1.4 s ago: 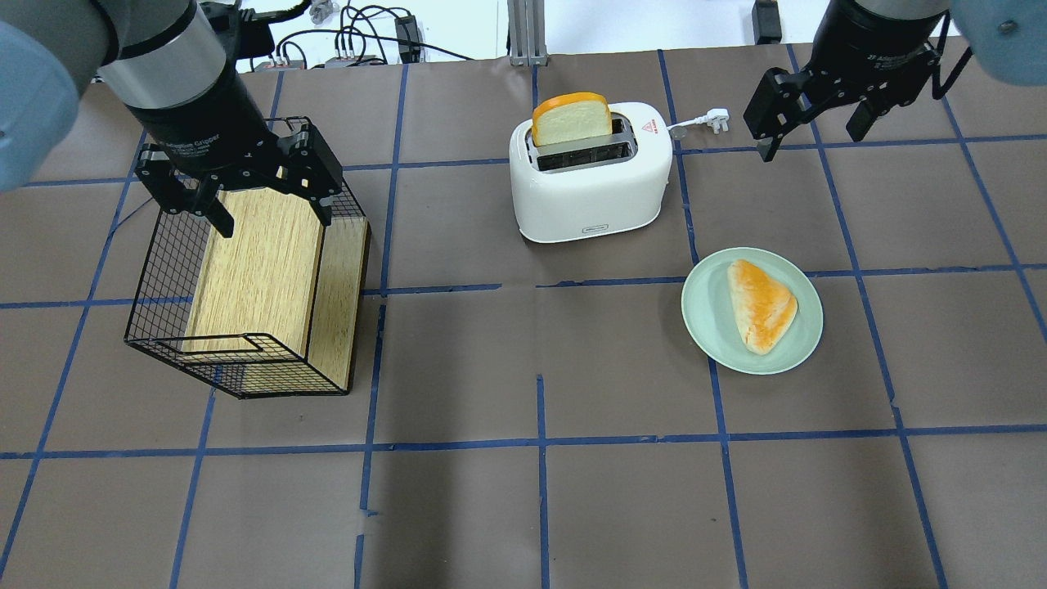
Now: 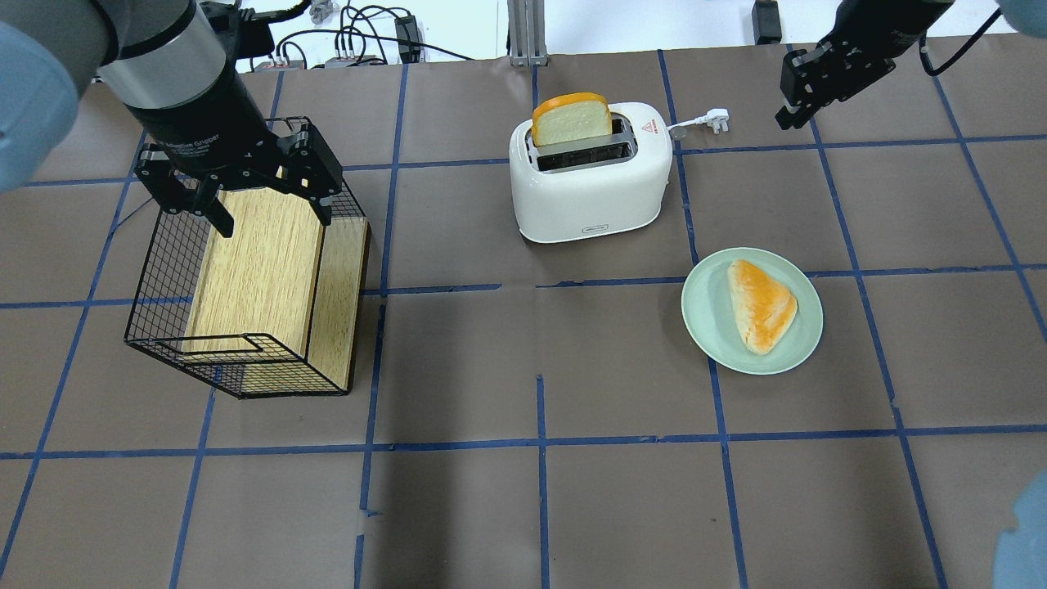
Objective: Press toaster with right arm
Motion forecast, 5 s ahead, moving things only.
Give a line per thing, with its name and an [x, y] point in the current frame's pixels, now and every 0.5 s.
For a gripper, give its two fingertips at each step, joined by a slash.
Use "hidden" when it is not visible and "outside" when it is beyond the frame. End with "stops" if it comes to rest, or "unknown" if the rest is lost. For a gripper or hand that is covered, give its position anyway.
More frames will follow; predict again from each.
robot's right gripper: [777, 124]/[795, 122] [739, 115]/[739, 115] [707, 118]/[707, 118] [694, 125]/[694, 125] [683, 132]/[683, 132] [680, 129]/[680, 129] [678, 134]/[678, 134] [676, 141]/[676, 142] [674, 146]/[675, 146] [674, 146]/[674, 146] [693, 117]/[696, 118]

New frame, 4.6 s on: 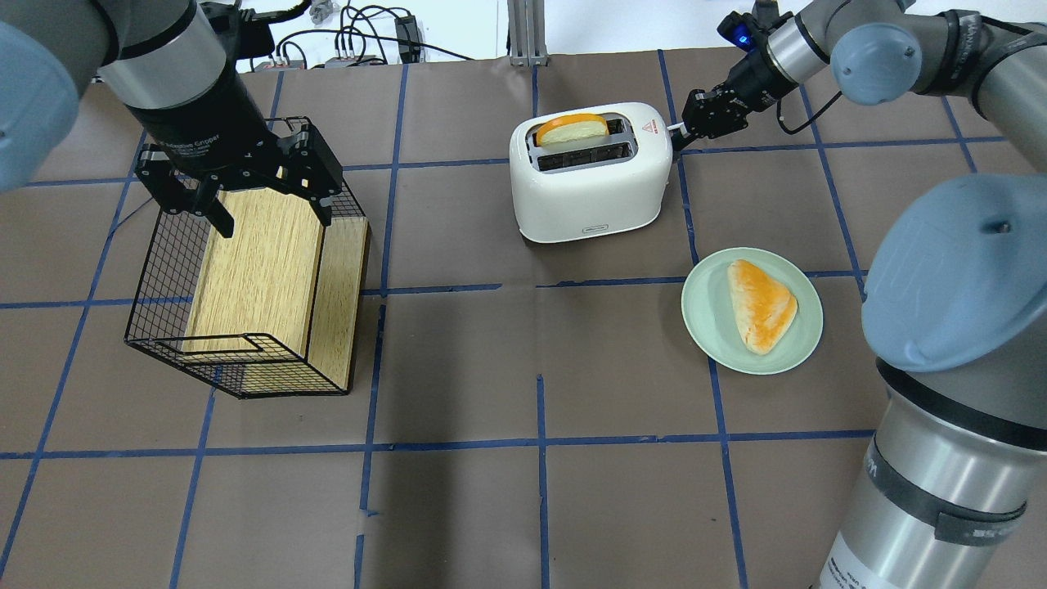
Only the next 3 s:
robot's right gripper: [674, 145]/[675, 145] [705, 103]/[717, 102] [730, 68]/[787, 44] [744, 150]/[813, 124] [768, 183]/[844, 153] [774, 186]/[852, 156] [769, 179]/[852, 159]

